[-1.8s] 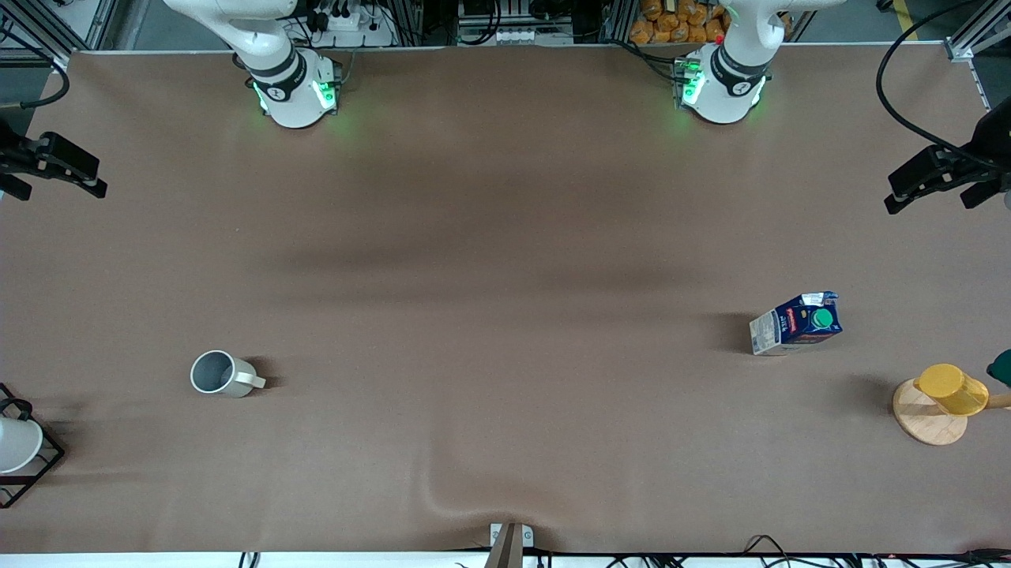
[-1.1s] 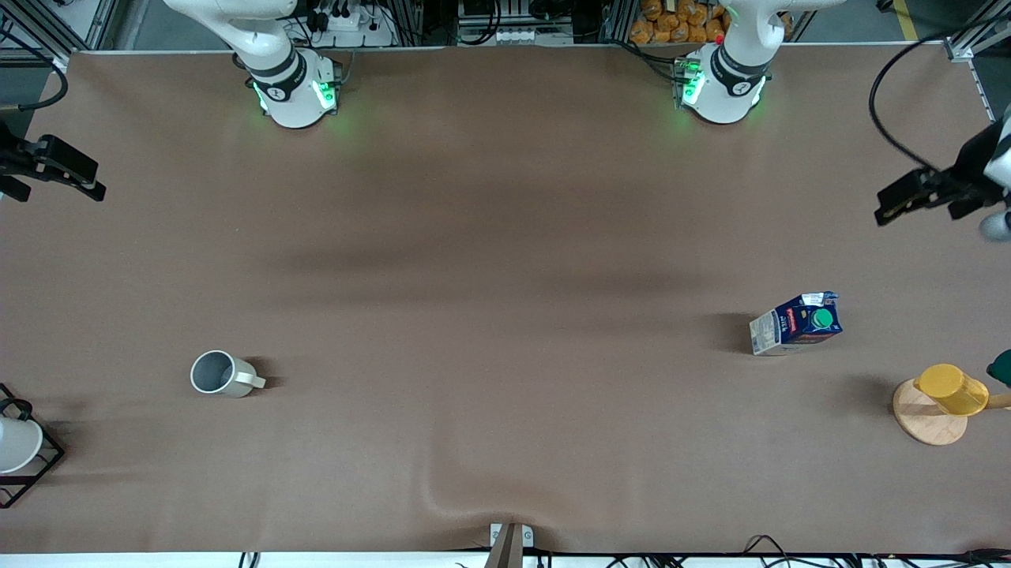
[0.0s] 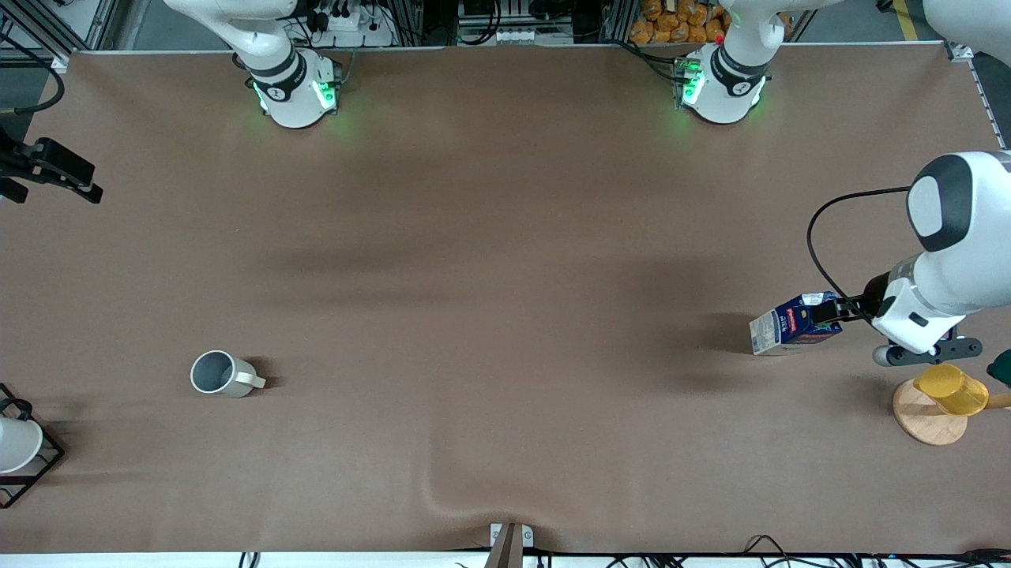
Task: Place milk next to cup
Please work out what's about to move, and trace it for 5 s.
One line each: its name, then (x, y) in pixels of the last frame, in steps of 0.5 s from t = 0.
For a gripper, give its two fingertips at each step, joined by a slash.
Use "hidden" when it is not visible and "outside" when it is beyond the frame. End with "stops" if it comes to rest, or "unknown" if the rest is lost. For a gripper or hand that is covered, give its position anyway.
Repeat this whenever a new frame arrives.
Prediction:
blue and white milk carton: (795, 323) (795, 323) (795, 323) (795, 323) (795, 323) (793, 328) (772, 332) (719, 314) (697, 296) (668, 273) (650, 255)
pale grey cup with handle: (224, 374) (224, 374) (224, 374) (224, 374) (224, 374) (224, 374) (228, 374) (238, 371) (252, 375) (332, 357) (428, 326)
robot's left gripper: (817, 320)/(868, 313) (805, 318)/(855, 311) (800, 320)/(848, 314) (800, 320)/(840, 315) (801, 320)/(834, 316) (805, 323)/(829, 320) (783, 326)/(807, 325) (725, 304)/(749, 303) (702, 284)/(727, 282) (678, 262)/(703, 260) (647, 236)/(672, 234)
robot's right gripper: (28, 197)/(97, 197) (29, 197)/(98, 197) (45, 208)/(112, 208) (116, 310)/(169, 309) (141, 388)/(190, 364) (159, 402)/(199, 368) (203, 395)/(234, 364) (219, 385)/(224, 380) (231, 385)/(233, 384) (301, 366)/(303, 365) (416, 320)/(418, 320)

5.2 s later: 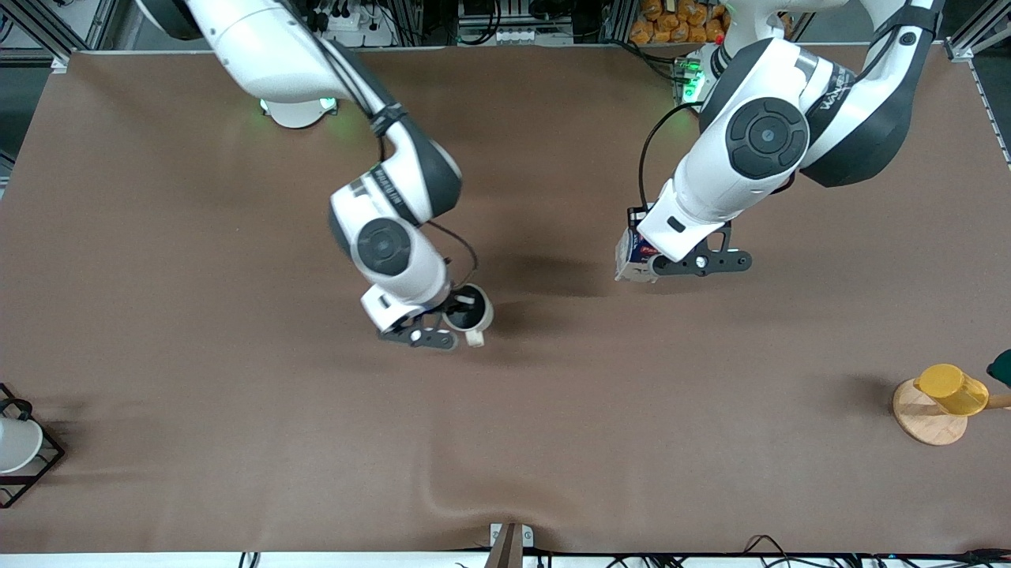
blue and white milk carton: (645, 248) (641, 238) (629, 237) (614, 243) (586, 247) (558, 252) (534, 256) stops
pale grey cup with handle: (469, 311) (511, 317) (531, 313) stops
robot's left gripper: (647, 233)/(671, 231) (643, 225)/(668, 224) (629, 224)/(654, 221) (614, 229)/(638, 226) (578, 224)/(602, 222) (542, 231)/(565, 231) (533, 246)/(555, 245) (531, 259)/(553, 257) stops
robot's right gripper: (448, 307)/(450, 307) (492, 316)/(493, 316) (513, 309)/(515, 309) (499, 310)/(527, 315) (462, 309)/(507, 319) (329, 320)/(381, 320) (190, 316)/(245, 307) (99, 256)/(162, 244) (62, 224)/(127, 218) (48, 201)/(113, 206) (42, 199)/(107, 206)

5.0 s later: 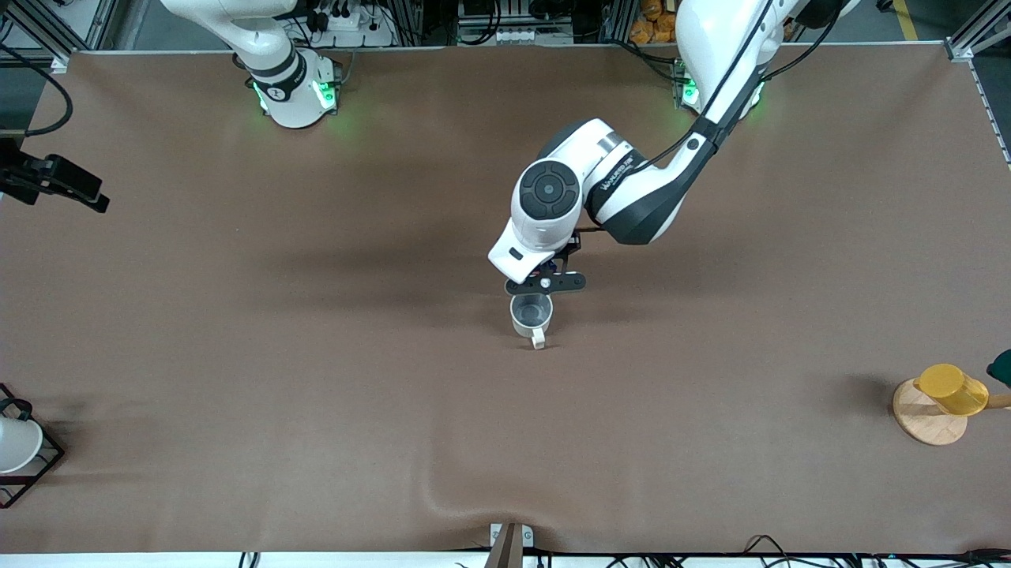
robot's left gripper: (524, 257)/(548, 255) (524, 257)/(548, 254) (515, 257)/(558, 252) (516, 251)/(566, 245) (661, 246)/(721, 230) (850, 220)/(915, 200) (937, 206)/(1009, 189) (931, 196)/(1005, 179) (913, 197)/(986, 182) (871, 202)/(941, 191) (878, 201)/(950, 192)

